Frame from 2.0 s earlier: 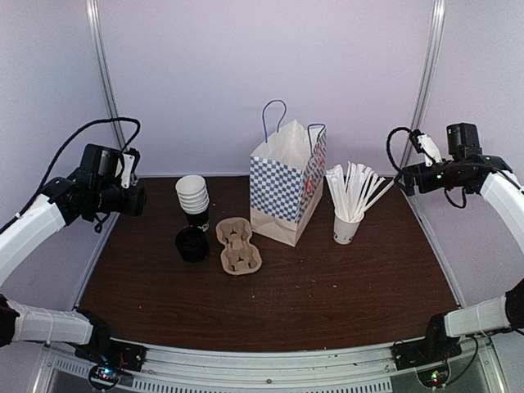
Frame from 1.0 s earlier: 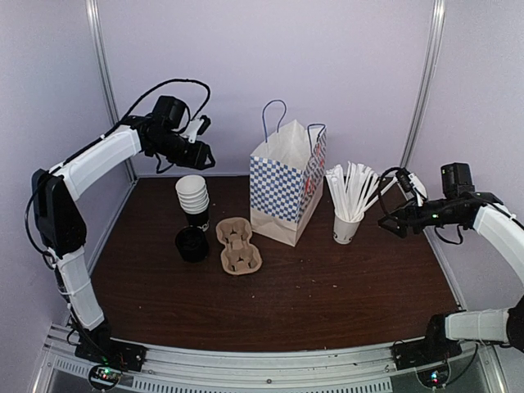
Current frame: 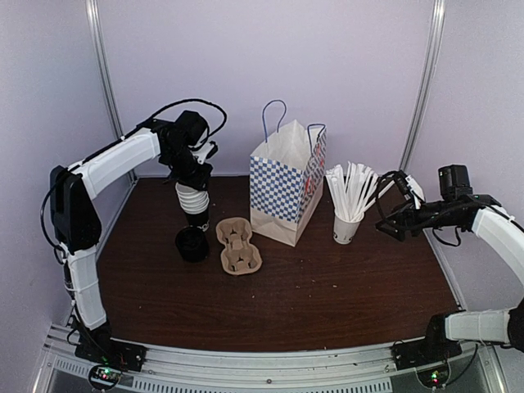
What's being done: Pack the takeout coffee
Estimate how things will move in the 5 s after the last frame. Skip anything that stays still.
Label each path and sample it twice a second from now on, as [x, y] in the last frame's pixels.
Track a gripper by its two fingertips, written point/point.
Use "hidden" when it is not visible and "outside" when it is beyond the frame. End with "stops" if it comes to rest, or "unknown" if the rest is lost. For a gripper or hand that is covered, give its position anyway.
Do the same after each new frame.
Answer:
black paper coffee cup: [192, 196] [192, 196] [190, 190] [192, 190] [199, 200] [205, 205] [194, 202] [198, 204] [199, 204] [198, 203] [183, 189]
stack of paper cups: [194, 207] [194, 207] [194, 203] [195, 203] [201, 211] [205, 215] [198, 212] [200, 213] [201, 214] [201, 214] [186, 200]
robot's left gripper: [199, 187]/[207, 190] [203, 189]/[205, 189] [198, 180]/[198, 180] [195, 178]/[195, 178] [192, 181]/[201, 186] [196, 191]/[207, 196] [183, 181]/[203, 191] [204, 197]/[217, 203] [207, 200]/[214, 203] [205, 198]/[205, 198] [191, 184]/[191, 184]

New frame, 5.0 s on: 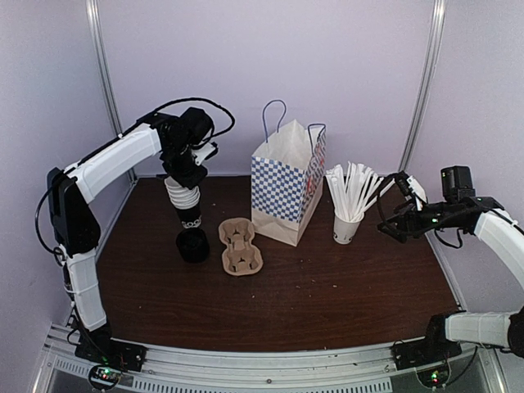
black paper coffee cup: [183, 189] [177, 186] [173, 184] [171, 182] [168, 178] [172, 179] [163, 175] [168, 179] [172, 163] [221, 224] hidden
stack of paper cups: [186, 201] [181, 198] [177, 195] [172, 192] [171, 189] [177, 192] [178, 203] [184, 208] [194, 210] hidden [192, 210]
robot's left gripper: [190, 184]/[191, 184] [187, 170]/[188, 171] [181, 178]/[181, 178] [181, 178]/[181, 178] [176, 172]/[176, 172] [176, 168]/[177, 168] [176, 169]/[177, 169] [179, 173]/[179, 173] [178, 158]/[179, 158] [220, 188]/[220, 189] [264, 306]/[264, 306]

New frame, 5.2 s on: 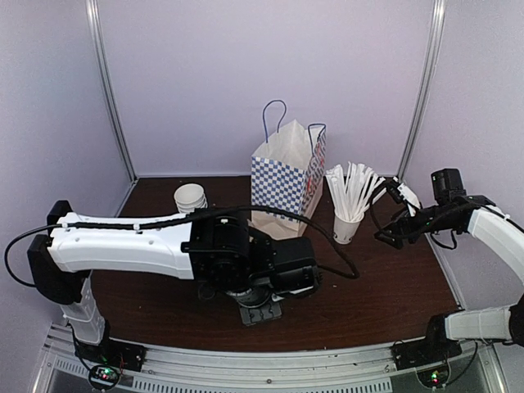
robot's left gripper: [266, 299]/[266, 300] [275, 294]/[276, 294] [271, 291]/[274, 297] [263, 239]/[283, 263] [190, 215]/[206, 223] [195, 234]/[213, 246] [191, 238]/[203, 248] [195, 240]/[204, 248] [196, 244]/[203, 250] [195, 248]/[200, 252] [195, 249]/[198, 251]
robot's right gripper: [375, 236]/[391, 220] [375, 236]/[391, 220] [375, 236]/[391, 220] [375, 235]/[391, 219] [376, 232]/[392, 219] [380, 225]/[398, 209] [377, 232]/[393, 217] stops

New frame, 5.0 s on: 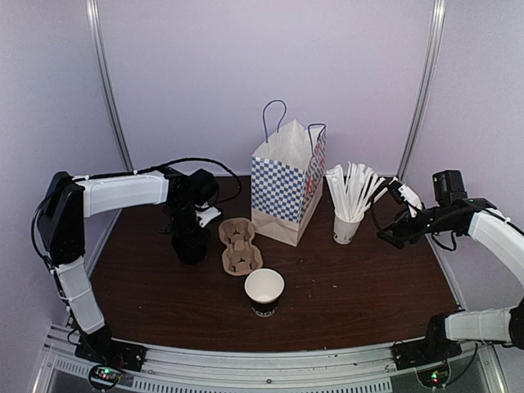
black plastic lid: [188, 240] [187, 234] [189, 230] [192, 226] [192, 225] [179, 231] [178, 228] [186, 228] [209, 283] [213, 307] [209, 310]
robot's left gripper: [195, 248]/[197, 250] [194, 223]/[196, 225] [193, 238]/[195, 239] [206, 203]/[209, 204] [200, 228]/[203, 229] [190, 236]/[193, 237] [183, 234]/[186, 233] [182, 218]/[185, 217] [195, 191]/[196, 190] [201, 282]/[209, 291] [209, 323]/[214, 338]
robot's right gripper: [378, 235]/[394, 219] [379, 233]/[395, 217] [379, 233]/[395, 217] [377, 233]/[392, 216] [332, 216]/[341, 197] [258, 225]/[272, 208] [206, 218]/[226, 209] [217, 228]/[235, 214] [276, 235]/[277, 200] [297, 261]/[294, 225] [307, 254]/[306, 220]

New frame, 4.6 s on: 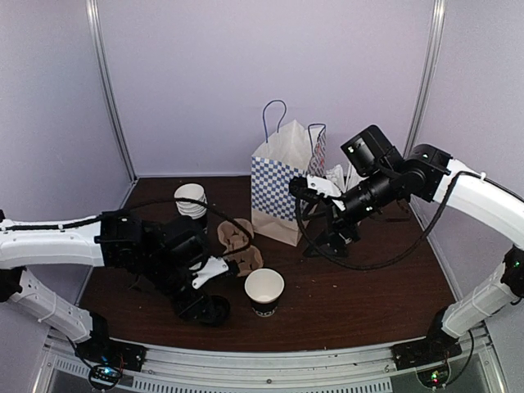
black plastic lid: [213, 309] [208, 310] hidden [209, 250] [202, 192] [218, 185] [229, 180] [228, 175] stops
robot's left gripper: [206, 307]/[213, 320] [207, 322]/[211, 337] [208, 326]/[210, 334] [205, 316]/[207, 320] [209, 207]/[212, 212] [233, 203]/[235, 206] [235, 194]/[236, 197] [234, 187]/[236, 191] [235, 184]/[236, 188] stops
robot's right gripper: [305, 255]/[303, 219] [307, 257]/[306, 223] [307, 256]/[306, 222] [306, 256]/[305, 223] [274, 207]/[278, 187] [248, 176]/[250, 183] [241, 169]/[237, 185] [240, 163]/[231, 181] [234, 174]/[226, 192] [234, 171]/[225, 189] [233, 171]/[226, 186]

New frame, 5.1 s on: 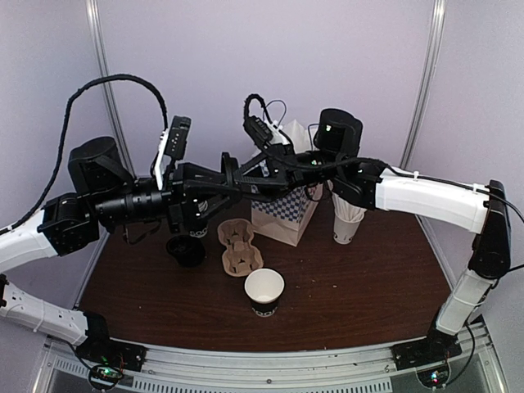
black plastic lid: [229, 174] [265, 213] [275, 267] [268, 280] [266, 282] [266, 286] stops
robot's left gripper: [233, 180]/[238, 193] [173, 189]/[189, 207] [162, 206]/[184, 224] [157, 215]/[178, 232] [155, 220]/[176, 237] [159, 223]/[180, 240] [190, 251]/[209, 256] [217, 280]/[231, 278] [231, 285]/[245, 282] [234, 284]/[247, 281] [239, 284]/[251, 282]
robot's right gripper: [235, 175]/[229, 189] [267, 224]/[273, 211] [284, 287]/[282, 262] [275, 286]/[273, 261] [271, 295]/[269, 268] [270, 295]/[268, 264] [289, 262]/[290, 232] [302, 282]/[306, 270] [286, 284]/[290, 275] [286, 288]/[290, 277] [286, 288]/[289, 282]

